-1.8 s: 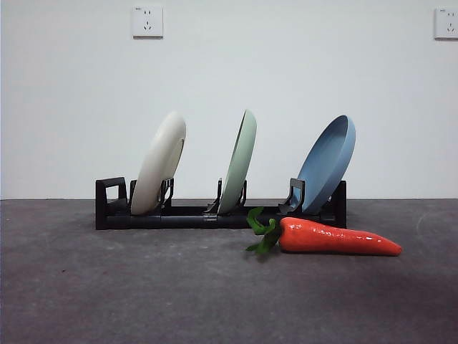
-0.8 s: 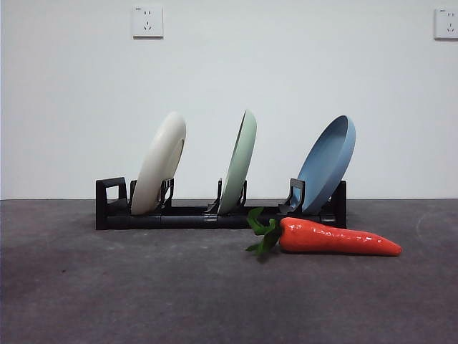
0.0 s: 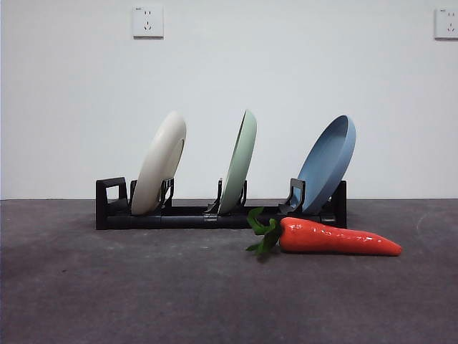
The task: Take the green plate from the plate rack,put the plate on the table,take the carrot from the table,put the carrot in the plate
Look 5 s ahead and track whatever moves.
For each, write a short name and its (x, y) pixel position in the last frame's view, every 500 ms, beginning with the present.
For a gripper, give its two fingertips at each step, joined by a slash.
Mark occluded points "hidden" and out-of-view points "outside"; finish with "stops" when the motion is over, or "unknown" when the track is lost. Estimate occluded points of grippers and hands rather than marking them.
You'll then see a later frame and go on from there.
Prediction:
green plate: (238, 162) (238, 162) (238, 162) (238, 161) (242, 149) (234, 97) (194, 92) (161, 191) (145, 250) (145, 257) (145, 257)
left gripper: outside outside (212, 59)/(251, 50) (236, 140)/(272, 136) (253, 123)/(263, 124) (249, 63)/(258, 66) (219, 67)/(226, 74) (181, 191)/(188, 205) (165, 264)/(175, 287) (172, 180)/(195, 197) (177, 57)/(211, 61)
right gripper: outside outside outside outside outside outside outside outside outside (367, 72)/(407, 75) (296, 194)/(336, 194)

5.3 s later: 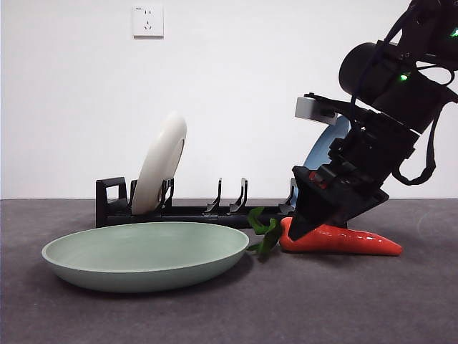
orange carrot with green leaves: (322, 236) (320, 233) (277, 209) (150, 193) (143, 226) (140, 243) stops
right gripper: (291, 240)/(330, 227) (289, 252)/(315, 236) (261, 224)/(284, 213) (135, 217)/(164, 205) (130, 234)/(173, 220) (201, 140)/(244, 141) (311, 0)/(330, 24) outside outside outside outside

